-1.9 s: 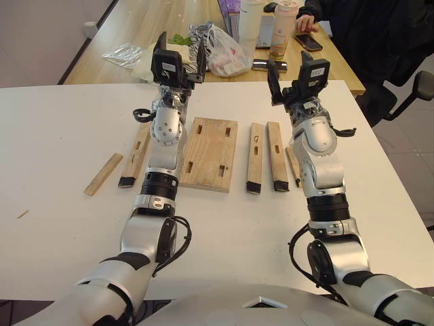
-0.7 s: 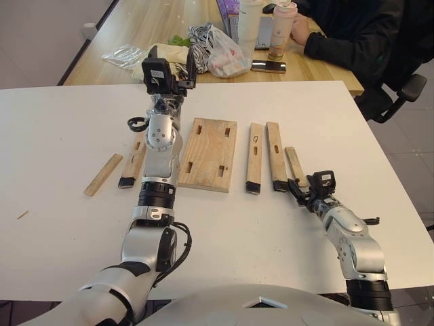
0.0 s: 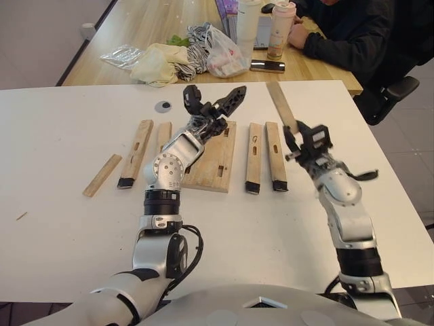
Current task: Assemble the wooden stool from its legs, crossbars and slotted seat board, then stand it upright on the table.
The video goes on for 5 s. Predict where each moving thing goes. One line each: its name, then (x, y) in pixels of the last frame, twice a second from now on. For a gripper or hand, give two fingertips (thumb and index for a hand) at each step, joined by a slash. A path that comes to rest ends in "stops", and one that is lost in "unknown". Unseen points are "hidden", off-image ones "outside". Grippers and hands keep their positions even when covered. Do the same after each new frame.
wooden crossbar with black tape: (285, 112) (246, 113) (237, 112) (215, 104) (154, 121) (146, 134) (153, 135) (146, 136) (146, 136) (152, 113) (178, 79)
wooden leg with black tip: (162, 156) (162, 156) (162, 156) (162, 156) (162, 156) (162, 157) (162, 159) (157, 159) (156, 159) (173, 131) (218, 92)
left gripper: (237, 94)/(245, 86) (237, 91)/(244, 82) (230, 88)/(236, 83) (205, 85)/(210, 81) (143, 106)/(147, 102) (137, 121)/(140, 117) (147, 126)/(157, 124) (138, 141)/(161, 140) (141, 157)/(161, 157) (164, 145)/(177, 143) (209, 118)/(214, 115)
right gripper: (285, 127)/(298, 121) (248, 129)/(260, 122) (240, 129)/(253, 122) (245, 129)/(262, 120) (248, 132)/(264, 122) (245, 135)/(261, 126) (244, 136)/(260, 127) (244, 137)/(260, 128) (245, 139)/(261, 130) (246, 130)/(259, 126) (241, 106)/(247, 112)

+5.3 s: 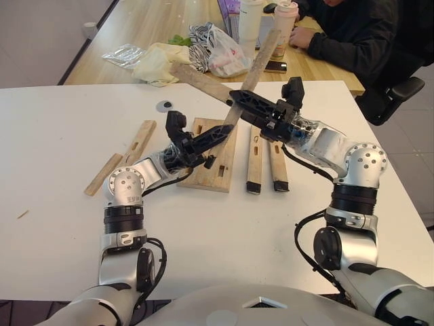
slotted wooden seat board: (208, 154) (208, 154) (208, 154) (208, 154) (209, 154) (207, 151) (213, 158) (216, 161) (217, 162) (217, 162) (213, 164)
wooden crossbar with black tape: (202, 83) (208, 78) (216, 75) (219, 92) (217, 110) (202, 126) (208, 144) (211, 152) (212, 153) (212, 153) (210, 157)
wooden leg with black tip: (245, 96) (248, 94) (253, 92) (254, 106) (252, 122) (239, 127) (247, 140) (250, 146) stops
wooden leg marked 9: (255, 158) (255, 158) (255, 158) (255, 158) (255, 158) (255, 158) (255, 158) (255, 158) (255, 158) (255, 158) (264, 125)
left gripper: (228, 128)/(234, 126) (224, 126)/(231, 121) (214, 123)/(220, 116) (186, 117)/(190, 111) (164, 112)/(168, 107) (153, 109)/(157, 105) (153, 111)/(157, 107) (153, 112)/(157, 108) (154, 112)/(158, 108) (152, 114)/(157, 110) (156, 82)/(167, 74)
right gripper: (230, 93)/(235, 101) (235, 88)/(239, 96) (240, 85)/(244, 93) (239, 105)/(244, 107) (234, 129)/(242, 122) (223, 142)/(233, 128) (231, 158)/(238, 141) (240, 163)/(248, 146) (249, 159)/(261, 145) (249, 167)/(264, 160) (263, 141)/(275, 136)

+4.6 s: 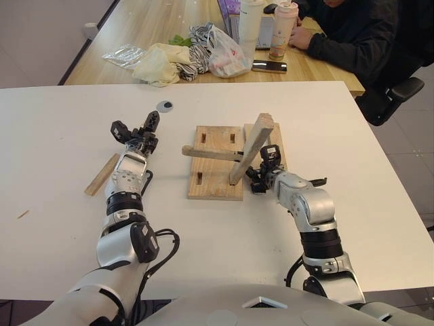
wooden leg with black tip: (251, 148) (249, 149) (249, 149) (249, 148) (249, 149) (249, 151) (249, 151) (249, 151) (249, 150) (250, 148) (256, 140)
wooden leg marked 9: (254, 158) (266, 117) (249, 50) (252, 41) (242, 44) (221, 61) (196, 95) (171, 128) (160, 150) (169, 151) (180, 146)
left gripper: (152, 115)/(157, 111) (157, 73)/(170, 65) (227, 52)/(236, 40) (227, 57)/(236, 48) (226, 46)/(234, 38) (220, 35)/(228, 27) (200, 75)/(206, 75) (180, 115)/(184, 124) (173, 141)/(175, 156) (184, 145)/(186, 163) (194, 140)/(197, 158)
right gripper: (248, 169)/(262, 165) (267, 134)/(279, 128) (251, 71)/(258, 74) (253, 57)/(260, 62) (248, 61)/(255, 67) (247, 77)/(254, 81) (282, 72)/(284, 78) (317, 66)/(315, 75) (337, 67)/(333, 77) (335, 75)/(332, 85) (268, 91)/(282, 81)

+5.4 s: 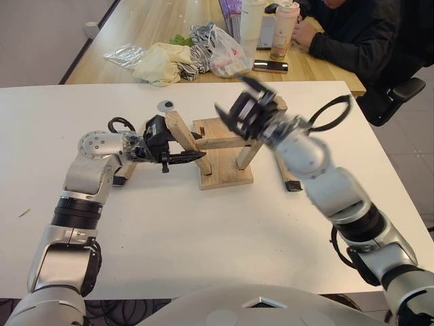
slotted wooden seat board: (222, 152) (223, 154) (222, 160) (220, 166) (218, 173) (217, 173) (217, 170) (218, 162) (220, 159) (222, 159) (223, 169)
wooden crossbar with black tape: (223, 143) (226, 144) (232, 149) (239, 156) (245, 162) (244, 163) (245, 154) (250, 131) (255, 126) (258, 125) (247, 124)
wooden leg with black tip: (261, 133) (263, 134) (266, 135) (269, 136) (272, 138) (271, 138) (264, 129) (249, 105) (251, 99) (253, 98) (230, 104)
wooden leg marked 9: (189, 143) (196, 143) (204, 154) (212, 166) (220, 179) (218, 180) (229, 169) (258, 143) (268, 138) (271, 137) (267, 128)
left gripper: (201, 137)/(206, 154) (205, 138)/(210, 155) (214, 140)/(220, 156) (223, 142)/(232, 157) (233, 144)/(244, 158) (190, 133)/(206, 144) (164, 132)/(180, 143) (164, 146)/(175, 161) (173, 135)/(185, 147) (181, 125)/(194, 134) (184, 151)/(191, 168)
right gripper: (215, 104)/(241, 77) (218, 106)/(231, 118) (232, 121)/(243, 130) (249, 139)/(261, 135) (266, 158)/(279, 139) (259, 181)/(271, 163) (256, 185)/(269, 169) (260, 160)/(275, 148) (263, 158)/(279, 145) (261, 163)/(278, 149) (248, 167)/(264, 156)
hand on the right: (298, 24)/(292, 33) (298, 32)/(291, 41) (298, 31)/(291, 39) (298, 28)/(292, 36) (298, 25)/(293, 33) (298, 26)/(292, 33) (297, 28)/(291, 34) (297, 30)/(291, 37) (296, 29)/(290, 36) (295, 28)/(288, 36) (292, 31)/(285, 38)

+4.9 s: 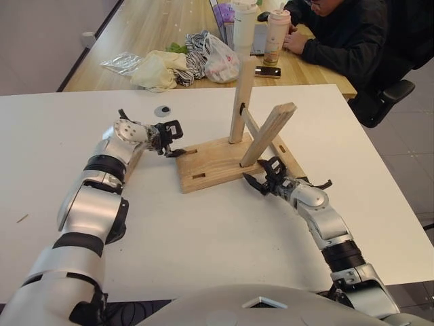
slotted wooden seat board: (220, 163) (230, 181) stops
wooden crossbar with black tape: (252, 125) (235, 123) stops
wooden leg with black tip: (242, 101) (203, 114) (201, 117) stops
wooden leg marked 9: (267, 134) (267, 115) stops
plain wooden crossbar: hidden (104, 175) (104, 175) (103, 175) (104, 159) (106, 134) hidden (270, 24) (303, 13) (353, 60) (315, 116)
left gripper: (176, 137)/(186, 151) (175, 157)/(183, 175) (120, 139)/(139, 149) (97, 168)/(112, 173) (98, 160)/(108, 163) (148, 84)/(163, 85) (232, 5)/(251, 12) (257, 17)/(270, 40) (244, 28)/(261, 57) (165, 3)/(194, 19) (144, 14)/(170, 20)
right gripper: (243, 173)/(258, 160) (264, 156)/(282, 145) (276, 160)/(295, 147) (281, 165)/(301, 153) (286, 157)/(307, 145) (304, 87)/(323, 80) (306, 0)/(318, 0) (286, 0)/(298, 0) (333, 0)/(344, 0) (373, 29)/(373, 42) (322, 97)/(325, 105)
hand on the left: (296, 29)/(290, 32) (301, 21)/(294, 25) (303, 20)/(296, 24) (302, 22)/(295, 26) (304, 25)/(297, 28) (306, 23)/(299, 26) (300, 20)/(294, 24) outside outside (302, 21)/(296, 24) (303, 22)/(296, 25)
hand on the right: (290, 33)/(284, 41) (295, 25)/(289, 33) (297, 24)/(290, 33) (296, 26)/(290, 34) (298, 28)/(292, 36) (300, 26)/(294, 34) (295, 25)/(289, 33) outside (297, 27)/(291, 34) stops

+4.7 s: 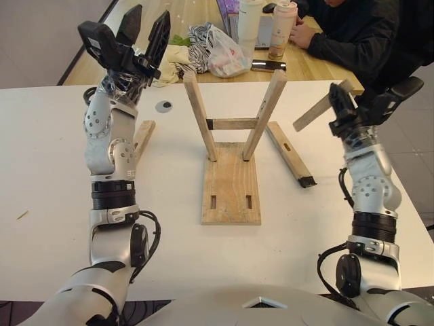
wooden leg with black tip: (290, 153) (291, 153) (289, 152) (288, 150) (288, 149) (291, 147) (300, 120) (314, 28) (274, 40) (235, 52) (211, 59)
plain wooden crossbar: (323, 105) (310, 124) (297, 130) (292, 128) (293, 128) (297, 124) (302, 120) hidden hidden hidden (269, 34)
left gripper: (140, 5)/(167, 11) (146, 21)/(171, 26) (126, 60)/(147, 58) (116, 81)/(135, 77) (112, 87)/(132, 82) (106, 76)/(126, 71) (125, 63)/(142, 56) (220, 56)/(229, 48) (219, 55)/(227, 48) stops
right gripper: (332, 84)/(334, 93) (315, 106)/(320, 112) (296, 116)/(304, 118) (288, 114)/(298, 116) (288, 145)/(302, 140) (291, 156)/(305, 150) (298, 136)/(312, 131) (315, 53)/(329, 47) (300, 72)/(313, 72) (286, 92)/(297, 97) (278, 104)/(287, 112)

